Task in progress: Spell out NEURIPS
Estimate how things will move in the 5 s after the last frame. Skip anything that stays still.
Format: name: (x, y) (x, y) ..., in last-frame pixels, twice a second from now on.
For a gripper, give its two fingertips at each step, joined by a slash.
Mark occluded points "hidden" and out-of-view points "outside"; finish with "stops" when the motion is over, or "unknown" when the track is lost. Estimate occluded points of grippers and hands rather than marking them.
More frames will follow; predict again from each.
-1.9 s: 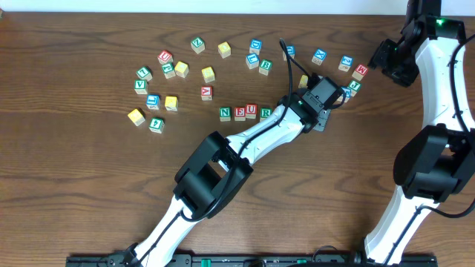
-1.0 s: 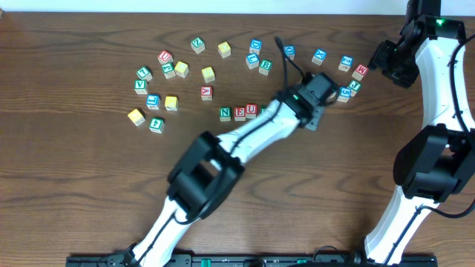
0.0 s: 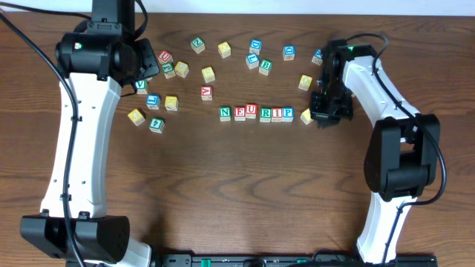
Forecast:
yellow S block: (308, 116) (308, 116) (306, 115) (305, 113) (300, 112) (297, 112) (294, 113) stops
robot's right gripper: (320, 126)/(321, 126) (316, 124)/(316, 124) (315, 116)/(315, 116) (314, 109)/(314, 109) (307, 107)/(307, 107) (303, 106)/(303, 106) (299, 106)/(299, 106) (298, 108)/(298, 108) (291, 94)/(291, 94) (290, 100)/(290, 100) (290, 104)/(290, 104)

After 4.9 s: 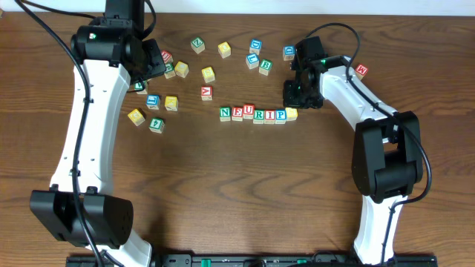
robot's right gripper: (291, 103)/(291, 103) (290, 106)/(290, 106) (290, 106)/(290, 106) (289, 107)/(289, 107) (289, 105)/(289, 105) (277, 72)/(277, 72) (247, 88)/(247, 88) (245, 98)/(245, 98) (246, 103)/(246, 103) (244, 106)/(244, 106) (249, 98)/(249, 98)

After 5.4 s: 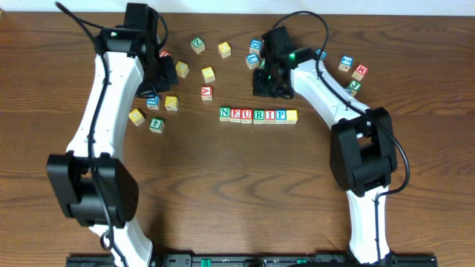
robot's left gripper: (163, 87)/(164, 86) (154, 78)/(156, 78) (139, 76)/(140, 75) (138, 76)/(140, 76) (138, 77)/(140, 77) (138, 78)/(140, 77) (138, 86)/(139, 85) (172, 104)/(173, 104) (184, 108)/(185, 108) (192, 111)/(193, 111) (206, 119)/(207, 118)
robot's right gripper: (259, 91)/(259, 91) (225, 92)/(225, 92) (222, 98)/(222, 98) (223, 102)/(223, 102) (222, 106)/(222, 106) (224, 106)/(224, 106) (239, 94)/(239, 94) (296, 96)/(296, 96) (308, 115)/(308, 115) (304, 120)/(304, 120) (303, 120)/(303, 120)

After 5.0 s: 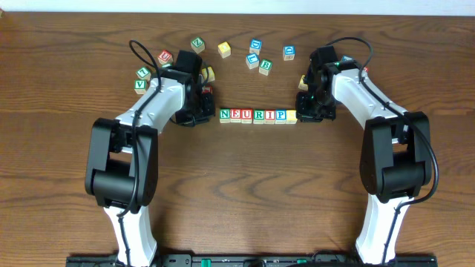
robot's left gripper: (206, 119)/(207, 118) (215, 117)/(216, 117) (217, 116)/(218, 116) (217, 115)/(218, 115) (218, 115)/(219, 115) (218, 115)/(219, 115) (218, 115)/(219, 115) (217, 115)/(218, 115) (215, 115)/(216, 115) (204, 113)/(205, 113) (177, 97)/(178, 97)
robot's right gripper: (303, 120)/(303, 120) (302, 119)/(302, 119) (302, 119)/(302, 119) (301, 118)/(301, 118) (296, 117)/(296, 117) (296, 116)/(296, 116) (297, 116)/(297, 116) (294, 117)/(295, 117) (294, 117)/(295, 117) (302, 116)/(302, 116) (318, 103)/(319, 103)

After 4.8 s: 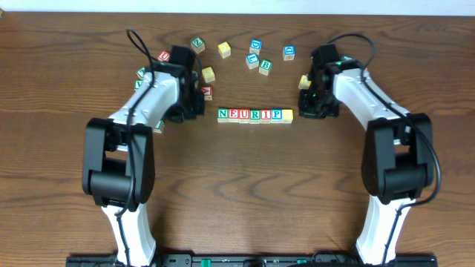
red A block: (206, 93) (206, 93) (206, 93) hidden hidden hidden hidden (193, 87) stops
robot's left gripper: (191, 115)/(193, 115) (143, 67)/(144, 66) (164, 76)/(166, 75) (207, 89)/(208, 89) (214, 96)/(215, 96) (203, 93)/(204, 93) (184, 89)/(185, 89) (93, 62)/(138, 53) (84, 63)/(132, 53) stops
robot's right gripper: (308, 115)/(308, 115) (325, 90)/(328, 90) (325, 90)/(329, 90) (325, 90)/(329, 90) (324, 90)/(329, 90) (325, 90)/(329, 91) (323, 89)/(331, 90) (328, 75)/(354, 77) (356, 74)/(406, 78) (379, 90)/(435, 94) (362, 91)/(412, 90)

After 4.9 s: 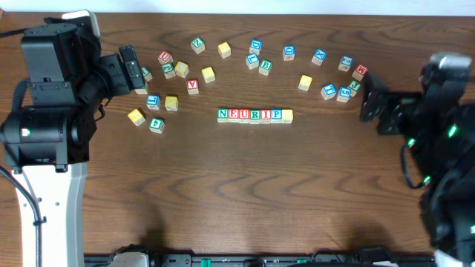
robot's left gripper: (84, 65)/(132, 55) (84, 65)/(132, 55) (84, 65)/(132, 55) (84, 65)/(132, 55) (85, 68)/(133, 58) (82, 77)/(130, 67) (78, 123)/(121, 110) (95, 155)/(135, 145) (100, 159)/(140, 150) stops
robot's right gripper: (366, 74)/(419, 74) (345, 136)/(388, 132) (334, 154)/(372, 150) stops

